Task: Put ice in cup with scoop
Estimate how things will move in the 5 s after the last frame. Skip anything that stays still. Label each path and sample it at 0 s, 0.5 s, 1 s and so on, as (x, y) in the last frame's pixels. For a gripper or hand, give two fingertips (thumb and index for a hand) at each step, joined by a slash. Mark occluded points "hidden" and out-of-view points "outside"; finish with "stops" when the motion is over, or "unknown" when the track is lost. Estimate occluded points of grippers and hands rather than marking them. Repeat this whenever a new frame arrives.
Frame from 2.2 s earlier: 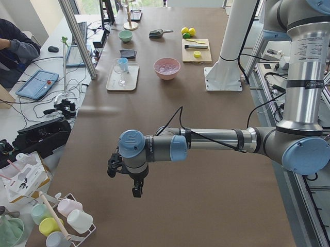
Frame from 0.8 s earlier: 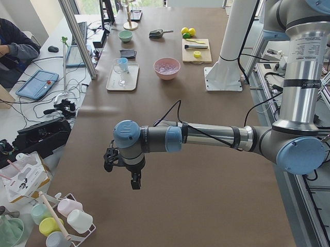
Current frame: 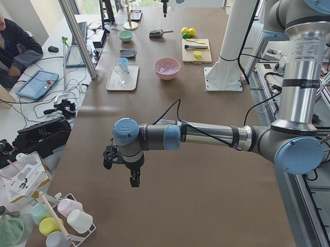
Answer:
metal scoop: (158, 33) (158, 33) (158, 33) (158, 33) (158, 33) (157, 31) (156, 26) (154, 25) (157, 28) (160, 32) (163, 37)
person's hand: (11, 73)/(12, 79) (12, 73)/(14, 79) (12, 73)/(14, 80) (12, 73)/(14, 80) (12, 73)/(13, 80) (11, 74)/(13, 81) (11, 75)/(12, 81) (5, 68)/(5, 74) outside outside outside
robot's left gripper: (138, 183)/(139, 164) (134, 177)/(137, 158) (127, 148)/(134, 133) (133, 124)/(143, 114) (147, 107)/(158, 101) (157, 99)/(167, 95) (160, 93)/(170, 89) (163, 90)/(174, 87) (167, 87)/(178, 84) (165, 86)/(176, 84) (164, 83)/(175, 81)
robot's right gripper: (165, 19)/(166, 15) (166, 27)/(167, 24) (169, 33)/(169, 29) (170, 36)/(170, 32) (171, 37)/(170, 35) (171, 36)/(171, 34) (170, 29)/(170, 28) (164, 24)/(163, 23) (160, 20)/(158, 20) (164, 22)/(162, 22) (168, 27)/(166, 28)

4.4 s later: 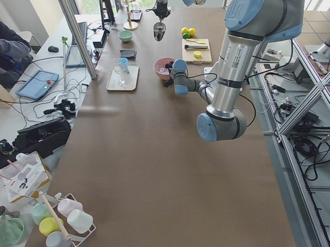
metal scoop: (159, 30) (162, 35) (165, 41) (167, 46) (164, 51) (164, 57) (165, 62) stops
clear ice cube: hidden hidden hidden hidden hidden hidden hidden hidden (160, 80) (161, 95) (161, 95)
robot's right gripper: (164, 22)/(161, 22) (167, 25)/(164, 25) (168, 31)/(165, 31) (164, 34)/(162, 34) (163, 37)/(161, 37) (166, 42)/(164, 42) (169, 45)/(167, 46) (169, 48)/(167, 48) (168, 52)/(166, 52) (169, 51)/(167, 51) (171, 56)/(169, 55)

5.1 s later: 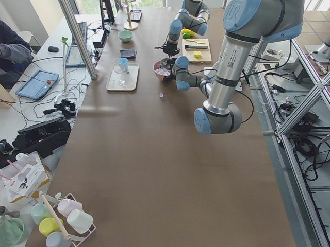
metal scoop: (167, 63) (168, 62) (169, 58) (167, 53) (163, 46) (158, 39) (152, 39) (146, 41) (141, 42) (137, 44) (133, 46)
clear ice cube: hidden (158, 88) (152, 96) (150, 100) stops
robot's left gripper: (166, 82)/(177, 80) (166, 83)/(177, 80) (166, 83)/(177, 81) (166, 83)/(176, 81) (164, 83)/(175, 80) (159, 84)/(170, 82) (154, 88)/(165, 84) (147, 93)/(158, 88) (147, 93)/(158, 87) (147, 90)/(158, 84) (144, 92)/(155, 86)
robot's right gripper: (172, 57)/(169, 56) (173, 57)/(170, 56) (174, 53)/(172, 52) (172, 53)/(170, 52) (168, 46)/(166, 45) (164, 43)/(162, 42) (163, 42)/(161, 41) (161, 41)/(159, 40) (158, 40)/(156, 39) (153, 42)/(152, 40) (149, 44)/(149, 42)

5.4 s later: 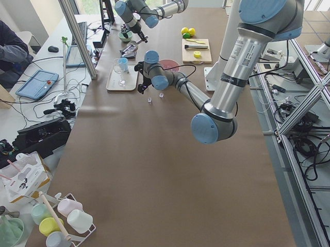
metal scoop: (130, 48) (131, 48) (132, 48) (131, 42) (129, 36) (130, 30) (134, 24) (137, 17) (142, 13) (148, 11) (153, 8)
person's hand: outside outside outside outside (2, 50)/(1, 55) (4, 52)/(2, 57) (7, 56)/(6, 60) (11, 59)/(9, 63) (13, 61)/(11, 65) stops
robot's left gripper: (142, 93)/(152, 87) (142, 93)/(152, 87) (144, 94)/(154, 88) (147, 99)/(159, 95) (148, 103)/(162, 104) (153, 106)/(166, 110) (152, 105)/(164, 110) (152, 105)/(164, 110) (151, 105)/(161, 109) (144, 108)/(158, 112) (136, 122)/(152, 121)
robot's right gripper: (148, 43)/(147, 42) (148, 42)/(147, 40) (148, 38)/(147, 37) (147, 37)/(146, 36) (144, 32)/(143, 31) (148, 24)/(148, 23) (150, 21)/(149, 20) (153, 18)/(153, 18) (158, 15)/(157, 14) (164, 12)/(163, 11) (169, 11)/(168, 10)

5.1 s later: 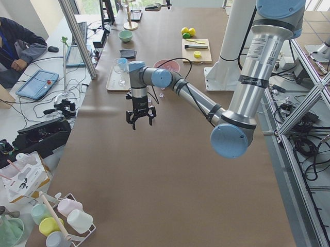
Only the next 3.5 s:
metal scoop: (155, 7) (156, 12) (156, 17) (157, 22) (158, 24) stops
robot's left gripper: (135, 129)/(150, 125) (137, 158)/(149, 145) (141, 189)/(147, 169) (144, 204)/(148, 183) (145, 201)/(146, 181) (145, 197)/(145, 178) (145, 197)/(145, 177) (142, 192)/(143, 173)
robot's right gripper: (169, 11)/(169, 10) (166, 16)/(166, 15) (168, 23)/(168, 22) (171, 26)/(171, 25) (170, 28)/(170, 26) (168, 28)/(167, 24) (162, 16)/(161, 11) (166, 0)/outside

